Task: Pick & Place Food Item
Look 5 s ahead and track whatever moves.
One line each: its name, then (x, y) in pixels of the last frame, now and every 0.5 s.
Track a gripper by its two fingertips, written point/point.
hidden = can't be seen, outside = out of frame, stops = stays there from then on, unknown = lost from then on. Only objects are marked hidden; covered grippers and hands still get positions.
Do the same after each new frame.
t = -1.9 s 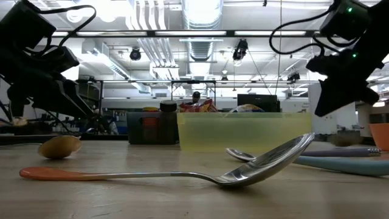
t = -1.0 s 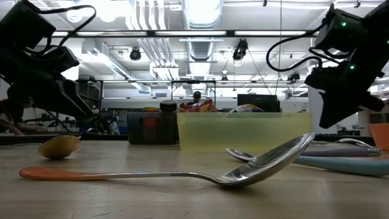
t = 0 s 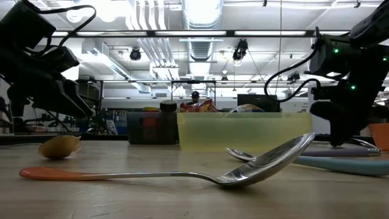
grey-handled metal spoon: (339, 144) (339, 144) (339, 144) (334, 137) (320, 116) (282, 86) (256, 91) (244, 125) (243, 134) (242, 140) hidden
robot's right gripper: (334, 146)/(338, 145) (336, 147)/(336, 147) (336, 147)/(336, 147) (330, 141)/(331, 141) (320, 121)/(320, 121) (289, 86)/(289, 86) (265, 95)/(265, 95) (260, 128)/(260, 128) (254, 134)/(254, 134) (254, 134)/(254, 133) (245, 83)/(246, 86)

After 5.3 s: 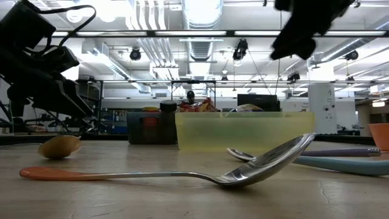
robot's right gripper: (272, 50)/(271, 59) (345, 66)/(341, 77) (381, 111)/(380, 119) outside outside outside outside outside outside outside outside

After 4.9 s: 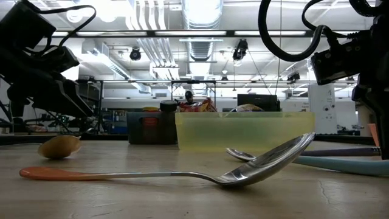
purple-handled spoon: (359, 153) (359, 153) (358, 152) (358, 151) (349, 128) (298, 86) (264, 92) (255, 126) (253, 138) hidden hidden
robot's right gripper: outside outside outside outside (384, 147)/(383, 146) (293, 81)/(293, 81) (254, 87)/(254, 87) (257, 127)/(257, 127) (253, 134)/(253, 133) (251, 134)/(251, 133) (240, 117)/(242, 117)

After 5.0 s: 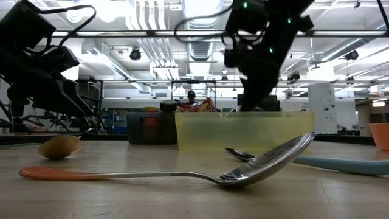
robot's right gripper: (240, 117)/(242, 117) (231, 61)/(234, 67) (260, 77)/(264, 86) (264, 127)/(271, 131) (267, 149)/(272, 148) (269, 159)/(273, 155) (266, 136)/(271, 135) (267, 144)/(273, 142) (270, 159)/(275, 156) (271, 165)/(276, 162) (274, 164)/(275, 163)

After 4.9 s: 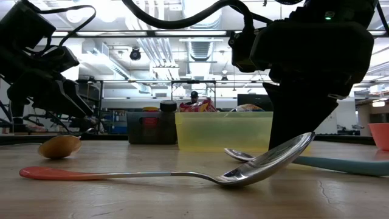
light-blue-handled spoon: (315, 162) (311, 161) (311, 160) (296, 104) (252, 72) (239, 101) (239, 130) (239, 138) hidden hidden hidden
robot's right gripper: (274, 164)/(276, 163) (273, 165)/(274, 164) (271, 159)/(272, 158) (261, 100)/(261, 100) (236, 70)/(236, 69) (225, 101)/(226, 100) (228, 132)/(228, 131) (225, 130)/(227, 129) (222, 127)/(226, 124) (209, 64)/(212, 68) outside/(206, 16)

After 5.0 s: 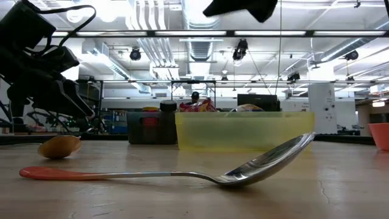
orange-handled spoon: (176, 170) (176, 170) (176, 170) (176, 170) (176, 170) (176, 171) (175, 172) (179, 159) (207, 92) (248, 43) (251, 72)
robot's right gripper: outside/(206, 16) (174, 16)/(184, 40) (162, 133)/(177, 130) (178, 164)/(190, 155) (181, 180)/(193, 170) (188, 185)/(198, 175) (191, 178)/(192, 178) (190, 177)/(191, 176) (223, 83)/(223, 83) (255, 40)/(255, 40) (247, 66)/(247, 65)

